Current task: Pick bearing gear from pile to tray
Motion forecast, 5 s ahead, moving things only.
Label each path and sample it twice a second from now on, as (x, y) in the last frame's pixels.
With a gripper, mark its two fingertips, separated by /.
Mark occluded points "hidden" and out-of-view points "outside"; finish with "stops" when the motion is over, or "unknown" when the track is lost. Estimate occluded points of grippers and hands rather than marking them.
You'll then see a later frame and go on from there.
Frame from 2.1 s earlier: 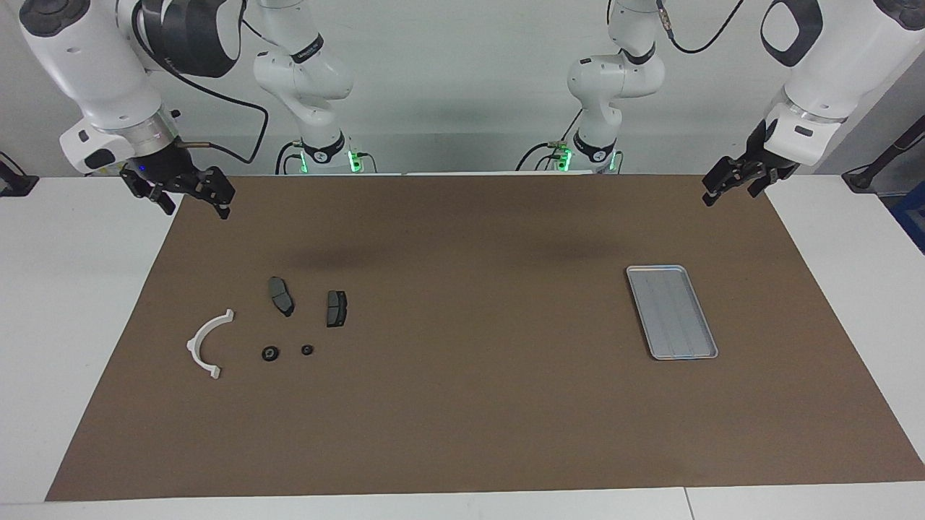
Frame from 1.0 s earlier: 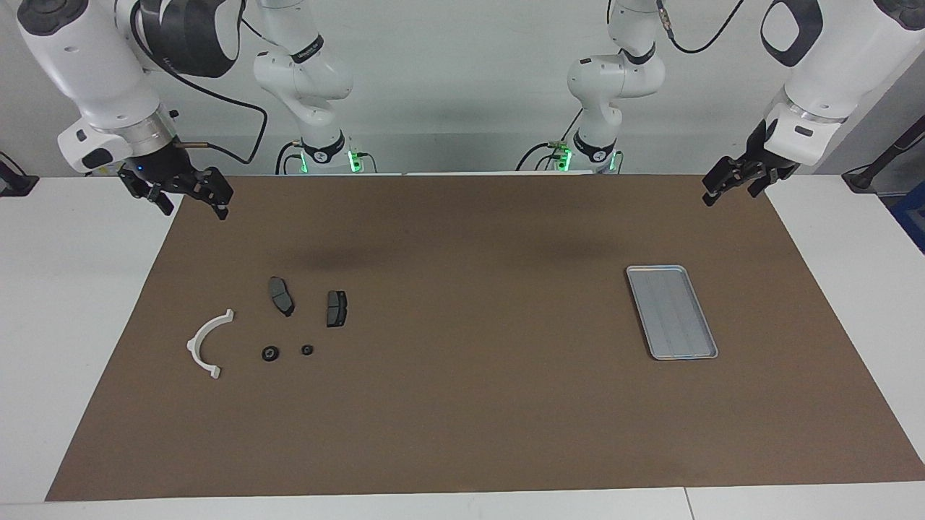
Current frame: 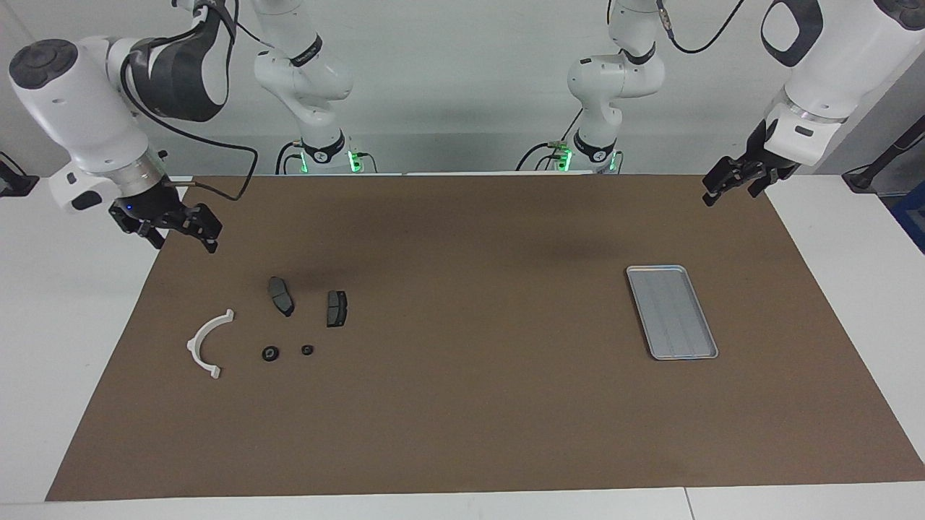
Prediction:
larger black bearing gear: (270, 352) (270, 352) (270, 352) (270, 352) (270, 352) (270, 352) (270, 352) (269, 353) (260, 351) (354, 308) (443, 279)
robot's right gripper: (162, 244)/(212, 248) (177, 301)/(224, 303) (214, 337)/(259, 336) (225, 351)/(269, 350) (237, 354)/(279, 352) (243, 353)/(285, 351) (247, 354)/(284, 352) (259, 355)/(275, 354) (248, 344)/(265, 343) (373, 294)/(391, 296) (448, 271)/(464, 274)

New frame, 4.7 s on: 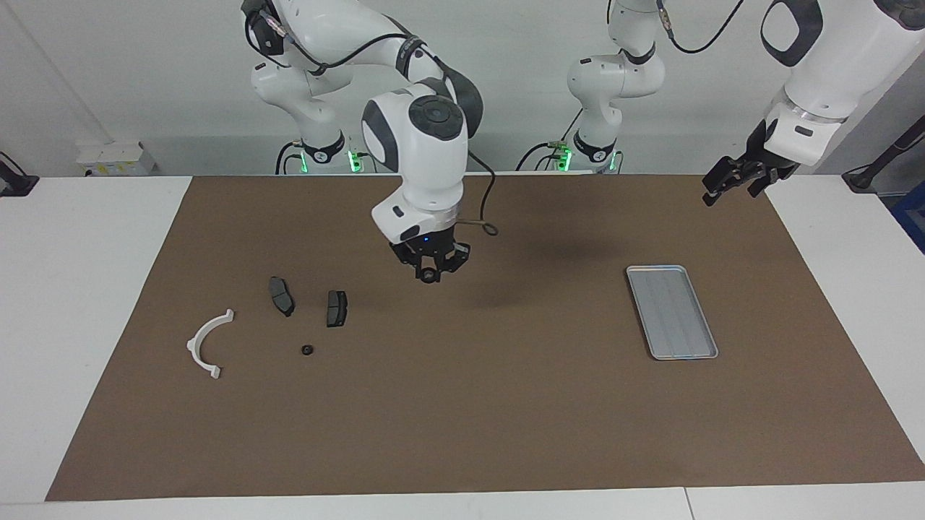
larger black bearing gear: (429, 276) (454, 282) (462, 286) (466, 291) (471, 295) stops
robot's left gripper: (711, 201)/(752, 193) (711, 201)/(752, 193) (711, 201)/(752, 193) (711, 201)/(752, 193) (711, 201)/(752, 193) (711, 201)/(753, 193) (711, 201)/(753, 193) (710, 201)/(752, 193) (676, 208)/(718, 200) (568, 229)/(610, 220) (486, 292)/(526, 280)
robot's right gripper: (421, 274)/(438, 278) (454, 280)/(470, 282) (455, 289)/(470, 291) (461, 291)/(475, 293) (466, 299)/(479, 300) (466, 300)/(480, 301) (454, 298)/(479, 300) (339, 314)/(377, 317) (273, 339)/(311, 338) (277, 342)/(314, 340) (287, 343)/(322, 342)

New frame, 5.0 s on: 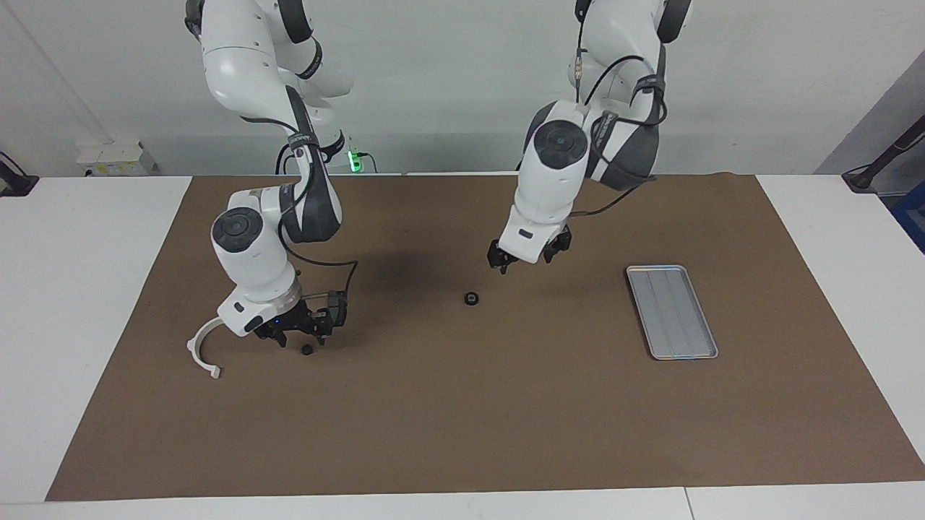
larger black bearing gear: (471, 299) hidden hidden (471, 299) (471, 299) (470, 300) (502, 294) (589, 276) (642, 287) (659, 290) (658, 290)
smaller black bearing gear: (306, 350) (306, 350) (306, 350) (306, 350) (301, 350) (284, 339) (277, 320) (376, 299) (445, 290) (474, 289) (476, 295)
robot's left gripper: (486, 292)/(526, 280) (452, 318)/(488, 304) (457, 312)/(493, 297) (452, 310)/(486, 296) (455, 308)/(481, 298) (462, 306)/(475, 301) (500, 299)/(513, 294) (589, 279)/(603, 276) (649, 295)/(664, 295) stops
robot's right gripper: (287, 343)/(322, 342) (290, 346)/(325, 345) (290, 347)/(320, 345) (299, 350)/(313, 349) (297, 350)/(308, 349) (274, 337)/(286, 336) (268, 318)/(281, 318) (384, 290)/(396, 292) (461, 281)/(471, 283) (473, 290)/(483, 291) (472, 296)/(481, 298)

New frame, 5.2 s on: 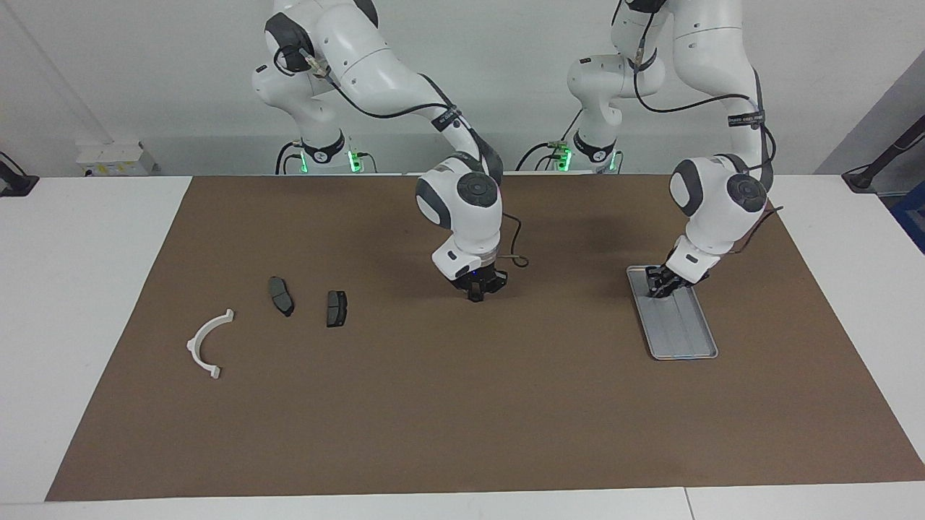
smaller black bearing gear: (476, 298) (476, 298) (476, 298) (476, 298) (476, 298) (476, 298) (472, 300) (484, 304) (551, 310) (640, 317) (668, 323)
robot's left gripper: (654, 295)/(667, 294) (651, 295)/(669, 294) (639, 301)/(669, 298) (510, 292)/(544, 279) (458, 303)/(492, 288) (457, 306)/(487, 292) (461, 308)/(482, 298) (474, 309)/(482, 305) (544, 312)/(553, 308) (642, 323)/(652, 321) (666, 331)/(675, 329)
robot's right gripper: (472, 298)/(481, 299) (437, 298)/(478, 306) (197, 321)/(254, 316) (150, 211)/(209, 215) (187, 224)/(238, 229) (194, 222)/(244, 227) (201, 207)/(250, 213) (200, 206)/(248, 211) (192, 206)/(241, 210) (182, 206)/(231, 210) (175, 205)/(224, 209)

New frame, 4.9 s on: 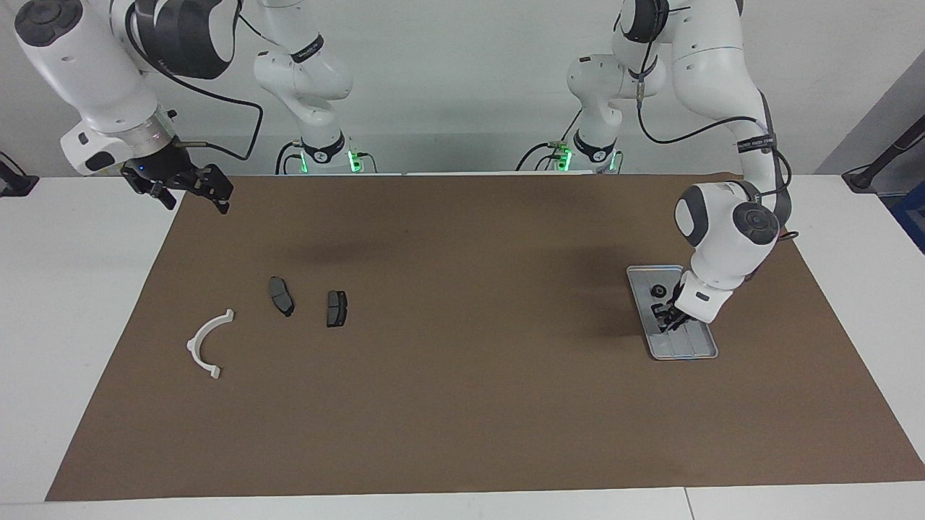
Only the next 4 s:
robot's left gripper: (663, 330)/(673, 329) (668, 329)/(677, 327) (669, 328)/(678, 326) (664, 329)/(689, 324) (688, 304)/(726, 297) (700, 230)/(742, 224) (694, 223)/(736, 218) (706, 218)/(751, 215) (710, 212)/(757, 209)

